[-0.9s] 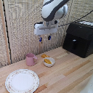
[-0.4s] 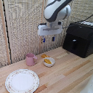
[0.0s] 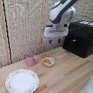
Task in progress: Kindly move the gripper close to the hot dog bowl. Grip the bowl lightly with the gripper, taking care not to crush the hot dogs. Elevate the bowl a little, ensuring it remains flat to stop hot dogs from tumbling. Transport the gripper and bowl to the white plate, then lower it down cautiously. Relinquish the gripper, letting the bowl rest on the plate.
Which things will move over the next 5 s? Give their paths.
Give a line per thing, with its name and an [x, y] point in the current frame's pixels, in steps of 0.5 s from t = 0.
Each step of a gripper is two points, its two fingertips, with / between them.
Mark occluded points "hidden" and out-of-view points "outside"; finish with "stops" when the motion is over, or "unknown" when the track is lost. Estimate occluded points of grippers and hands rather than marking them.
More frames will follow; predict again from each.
white bowl with hot dogs: [49, 62] [49, 62] [49, 62] [49, 62] [49, 62] [50, 60] [50, 59] [51, 54] [49, 48] [44, 44] [35, 45]
gripper: [59, 42]/[51, 43] [61, 47]/[53, 48] [61, 53]/[53, 53] [61, 57]/[53, 58] [61, 61]/[53, 62] [59, 61]/[55, 62] [56, 59]/[56, 59] [56, 53]/[56, 53] [55, 47]/[54, 47] [49, 43]/[48, 43] [40, 43]/[40, 43]

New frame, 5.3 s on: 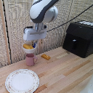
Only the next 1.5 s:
white bowl with hot dogs: [30, 48] [27, 58] [24, 68] [21, 79]
gripper: [35, 46]/[35, 46] [27, 58]/[27, 58] [26, 70]/[25, 70] [27, 77]/[27, 77]

